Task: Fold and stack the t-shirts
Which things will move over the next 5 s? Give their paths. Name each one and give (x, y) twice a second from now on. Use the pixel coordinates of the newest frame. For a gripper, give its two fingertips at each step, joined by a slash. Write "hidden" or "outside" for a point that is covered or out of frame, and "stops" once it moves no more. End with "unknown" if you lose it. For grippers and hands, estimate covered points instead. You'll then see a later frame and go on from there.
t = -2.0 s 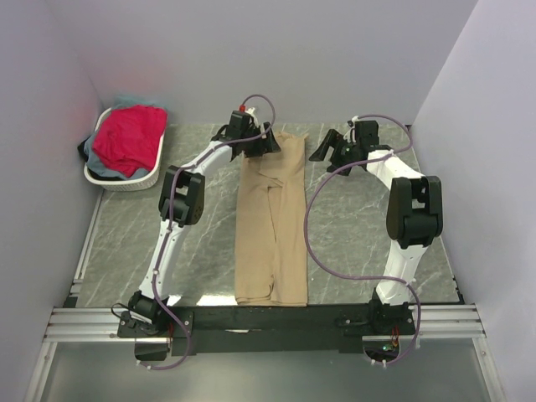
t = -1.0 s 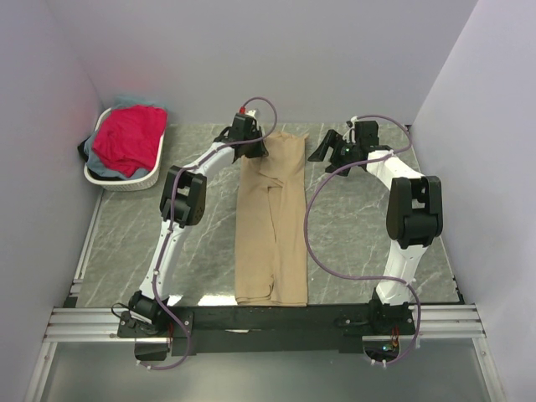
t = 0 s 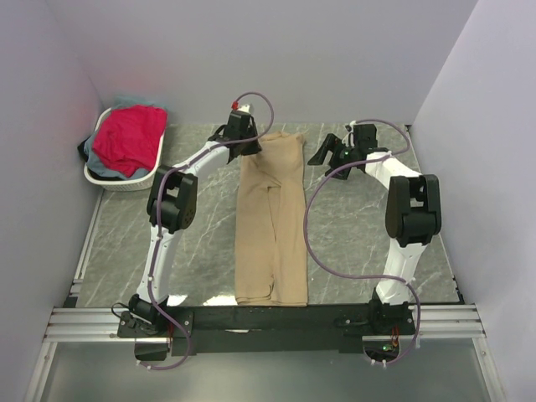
robot's left gripper: (260, 150)/(260, 150) (242, 162)/(265, 157) (245, 169)/(267, 165) (258, 168)/(271, 165) (256, 172)/(267, 169) (265, 170)/(265, 170) (264, 167)/(264, 167) (243, 185)/(266, 179) (241, 175)/(265, 169) (241, 167)/(265, 162) (239, 164)/(263, 159)
robot's right gripper: (309, 163)/(324, 174) (301, 139)/(312, 150) (296, 143)/(304, 155) (296, 149)/(305, 160) (297, 143)/(307, 154) (297, 145)/(307, 155) (297, 156)/(307, 166) (296, 158)/(307, 168) (295, 132)/(304, 142) (288, 134)/(296, 145) (285, 141)/(298, 151)

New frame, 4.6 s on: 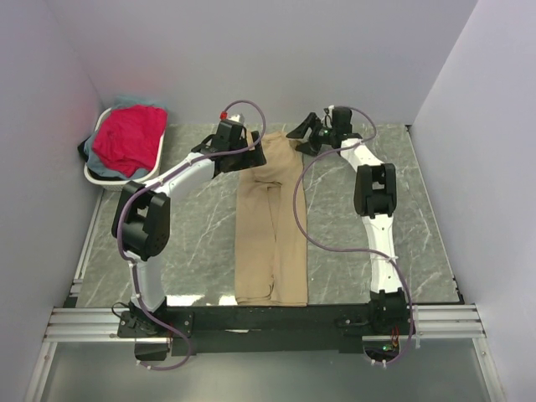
robot's left gripper: (241, 167)/(265, 162) (237, 161)/(262, 157) (217, 184)/(244, 179) (222, 255)/(248, 251) (228, 285)/(254, 285) (226, 296)/(246, 296) (234, 298)/(237, 298) (232, 297)/(235, 298) (232, 297)/(235, 297) (230, 298)/(231, 298) (225, 299)/(227, 299)
robot's right gripper: (286, 137)/(295, 149) (285, 146)/(299, 155) (302, 148)/(322, 153) (312, 242)/(328, 247) (312, 261)/(327, 266) (304, 276)/(319, 278) (294, 279)/(309, 280) (293, 288)/(310, 287) (293, 290)/(302, 290) (301, 291)/(306, 291) (301, 291)/(312, 292)

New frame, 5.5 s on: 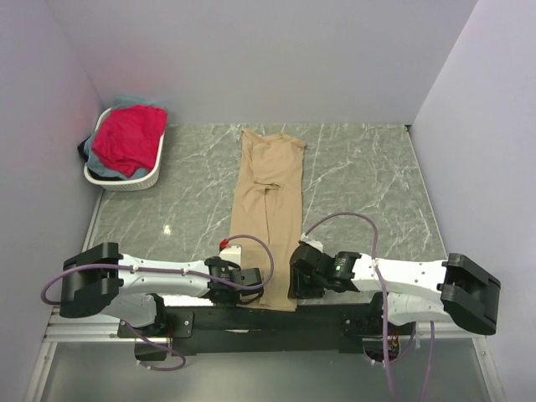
robot's left gripper: (227, 299)/(229, 299) (227, 299)/(228, 299) (223, 300)/(225, 300) (206, 300)/(226, 301) (228, 286)/(249, 287) (233, 289)/(251, 290) (231, 293)/(246, 293) (222, 297)/(237, 297) (220, 290)/(245, 290) (199, 301)/(219, 297) (199, 302)/(221, 298)
robot's right gripper: (289, 296)/(301, 296) (293, 295)/(293, 295) (302, 293)/(302, 293) (303, 289)/(322, 292) (293, 282)/(310, 282) (279, 289)/(294, 288) (286, 291)/(300, 292) (298, 291)/(312, 293) (291, 284)/(307, 285) (289, 297)/(302, 298) (286, 304)/(299, 306)

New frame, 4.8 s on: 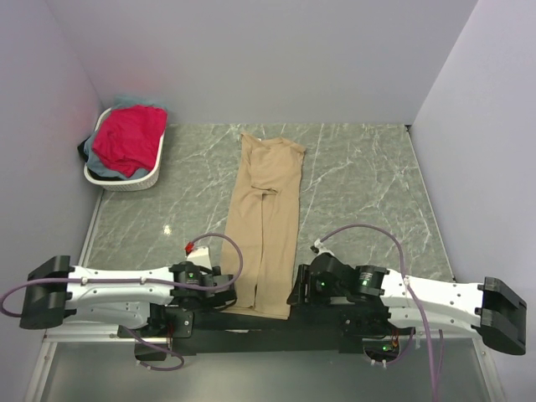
tan t-shirt: (263, 229) (263, 229) (263, 229) (264, 227) (265, 232) (266, 227) (266, 214) (266, 206) (265, 202) stops
robot's left gripper: (196, 302)/(218, 298) (207, 301)/(228, 297) (211, 305)/(226, 302) (225, 304)/(225, 304) (230, 310)/(230, 310) (244, 300)/(245, 300) (232, 251)/(234, 250) (234, 222)/(235, 222) (233, 214)/(235, 214) (224, 207)/(239, 205) (222, 197)/(238, 194)
robot's right gripper: (287, 301)/(301, 303) (281, 309)/(294, 311) (277, 311)/(285, 312) (287, 307)/(287, 307) (301, 308)/(301, 308) (291, 290)/(291, 290) (301, 248)/(301, 248) (293, 221)/(293, 221) (294, 213)/(294, 213) (293, 208)/(302, 209) (288, 199)/(299, 200)

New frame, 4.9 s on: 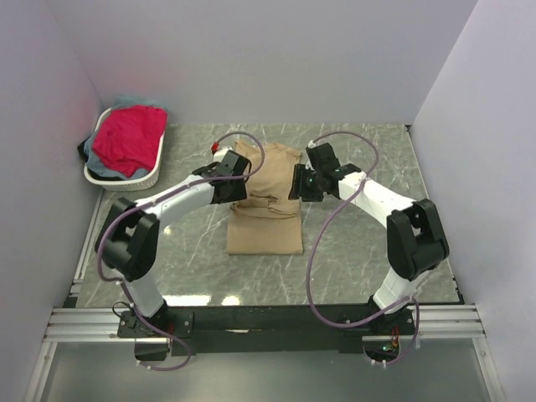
tan t-shirt: (265, 201) (265, 201) (265, 201) (265, 200) (265, 200) (265, 200) (266, 201) (266, 207) (265, 219) (264, 230) (264, 217)
robot's left gripper: (221, 198)/(239, 196) (235, 210)/(244, 209) (237, 215)/(247, 214) (238, 192)/(248, 191) (219, 201)/(232, 199) (217, 240)/(229, 237) (231, 239)/(241, 236) (240, 246)/(240, 246) (240, 271)/(240, 271) (232, 268)/(232, 268) (239, 234)/(239, 234)
robot's right gripper: (289, 198)/(302, 200) (284, 221)/(295, 222) (282, 219)/(293, 220) (281, 196)/(291, 197) (296, 199)/(308, 200) (299, 243)/(311, 246) (291, 243)/(302, 246) (293, 248)/(293, 248) (295, 264)/(295, 264) (299, 269)/(299, 269) (292, 226)/(292, 226)

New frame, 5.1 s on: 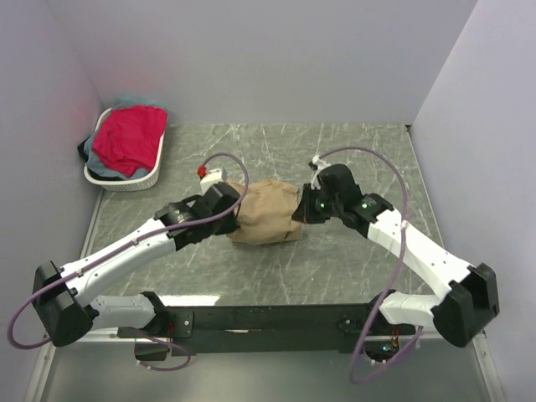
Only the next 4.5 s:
tan t-shirt: (265, 212) (265, 209) (263, 207) (262, 205) (262, 205) (262, 205) stops
robot's left gripper: (235, 222)/(235, 222) (234, 197)/(234, 197) (228, 187)/(238, 185) (210, 170)/(234, 160) (233, 197)/(256, 191) (247, 196)/(268, 190) (233, 174)/(253, 166) (224, 175)/(245, 166) (231, 179)/(253, 171) (231, 186)/(249, 181)
robot's right gripper: (294, 217)/(294, 217) (287, 191)/(287, 191) (280, 175)/(283, 175) (290, 159)/(299, 162) (278, 185)/(287, 187) (268, 186)/(277, 188) (270, 160)/(279, 162) (282, 174)/(291, 176) (286, 202)/(297, 202) (299, 209)/(299, 209)

